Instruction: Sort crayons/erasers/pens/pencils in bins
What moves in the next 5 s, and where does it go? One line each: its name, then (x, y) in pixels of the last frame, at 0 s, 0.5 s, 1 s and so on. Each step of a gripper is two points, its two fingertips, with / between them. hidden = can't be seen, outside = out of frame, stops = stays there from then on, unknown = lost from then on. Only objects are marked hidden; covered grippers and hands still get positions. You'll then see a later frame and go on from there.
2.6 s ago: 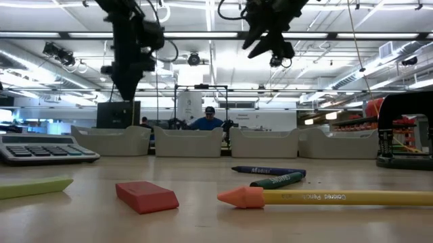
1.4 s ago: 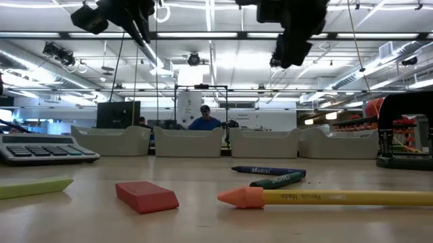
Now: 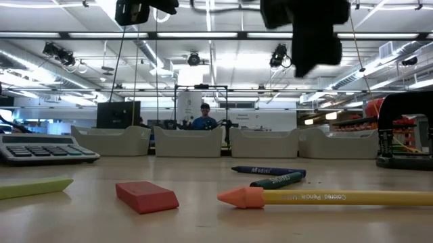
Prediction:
dark blue crayon: (269, 171) (269, 171) (269, 171) (269, 171) (265, 171) (250, 72) hidden hidden hidden hidden hidden
robot's left gripper: (174, 13)/(176, 6) outside outside outside outside outside outside outside outside outside outside
robot's right gripper: (299, 63)/(302, 75) (290, 124)/(297, 135) (286, 162)/(291, 164) (284, 173)/(288, 174) (281, 172)/(281, 173) (264, 77)/(264, 78) outside outside outside stops

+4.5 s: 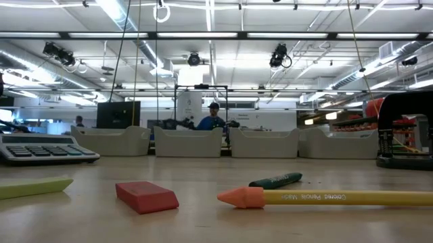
dark blue crayon: hidden hidden hidden hidden (194, 18) (139, 67) (131, 91) (124, 116) hidden hidden hidden
robot's left gripper: outside outside outside outside (196, 12)/(198, 10) (145, 67)/(147, 66) (132, 94)/(135, 94) (131, 119)/(132, 119) (127, 121)/(128, 121) (138, 114)/(140, 113) (157, 97)/(158, 96)
robot's right gripper: outside outside outside outside outside outside outside (273, 8)/(277, 16) (269, 23)/(274, 30) (273, 42)/(279, 49) (312, 68)/(322, 74)

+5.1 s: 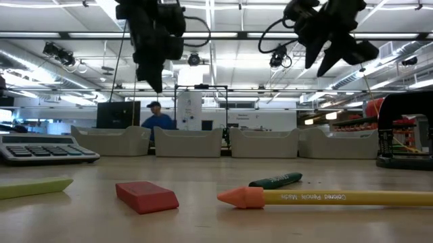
yellow pencil with orange eraser cap: (332, 198) (332, 198) (332, 198) (332, 198) (332, 198) (332, 198) (332, 198) (332, 198) (357, 196) (340, 68) (288, 73)
robot's left gripper: (159, 93)/(160, 92) (170, 79)/(170, 78) (222, 24)/(222, 22) outside outside outside outside outside outside outside outside
robot's right gripper: (310, 68)/(321, 76) (361, 62)/(373, 73) outside (357, 11)/(350, 33) (374, 74)/(358, 94) (379, 118)/(350, 133) (413, 193)/(380, 195) outside/(416, 206) outside (366, 69)/(363, 73) (298, 74)/(298, 76)

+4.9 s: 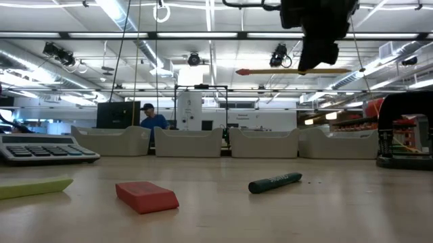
yellow pencil with orange eraser cap: (293, 72) (270, 80) (256, 109) (260, 119) (263, 130) (266, 133) (265, 134) hidden hidden hidden hidden
robot's left gripper: outside outside outside (175, 15)/(175, 14) (176, 16)/(177, 14) (177, 12)/(178, 11) (177, 13)/(178, 12) (175, 15)/(176, 15) (153, 31)/(154, 31) (147, 28)/(148, 25) (135, 41)/(138, 37)
robot's right gripper: (304, 72)/(304, 74) (276, 80)/(277, 82) (260, 107)/(261, 107) (268, 123)/(268, 123) (264, 131)/(264, 130) (270, 133)/(270, 133) (267, 132)/(268, 132) (266, 132)/(268, 132) (257, 106)/(260, 108) (242, 80)/(245, 85) (241, 70)/(244, 74)

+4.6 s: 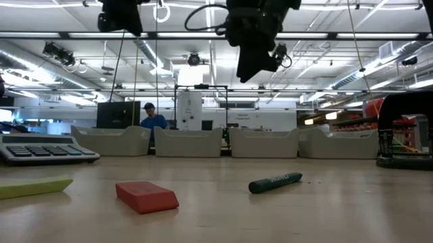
yellow-green eraser: (32, 188) (32, 188) (32, 188) (32, 188) (32, 188) (32, 188) (32, 187) (34, 188) (36, 190) (58, 179) (146, 120)
robot's left gripper: (140, 35)/(141, 32) (133, 41)/(136, 36) (122, 40)/(127, 33) (100, 105)/(107, 101) (28, 156)/(39, 154) (27, 185)/(61, 180) (14, 164)/(51, 161) (20, 189)/(56, 189) (23, 193)/(48, 193) (34, 186)/(51, 184) (148, 120)/(161, 112)
robot's right gripper: (240, 77)/(244, 82) (241, 64)/(244, 69) outside/(269, 1) outside (323, 5)/(321, 9) (348, 21)/(345, 26) (338, 11)/(336, 16) (333, 12)/(332, 17) (332, 14)/(331, 19) (332, 14)/(331, 19) (335, 14)/(334, 19)

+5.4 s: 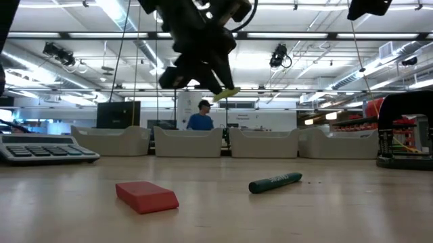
yellow-green eraser: (227, 94) (210, 97) (187, 115) hidden hidden hidden hidden hidden hidden hidden hidden
robot's left gripper: (222, 95)/(230, 88) (210, 95)/(214, 92) (189, 112)/(193, 111) (181, 141)/(184, 142) (169, 142)/(176, 143) (189, 89)/(191, 84) (172, 68)/(158, 57) (195, 58)/(159, 24) (171, 142)/(116, 125) (159, 190)/(105, 185) (158, 201)/(105, 200)
robot's right gripper: (353, 14)/(352, 20) (318, 35)/(319, 38) (290, 52)/(293, 54) (284, 54)/(288, 57) (284, 54)/(288, 56) (285, 48)/(289, 52) (306, 14)/(308, 20) outside outside outside outside

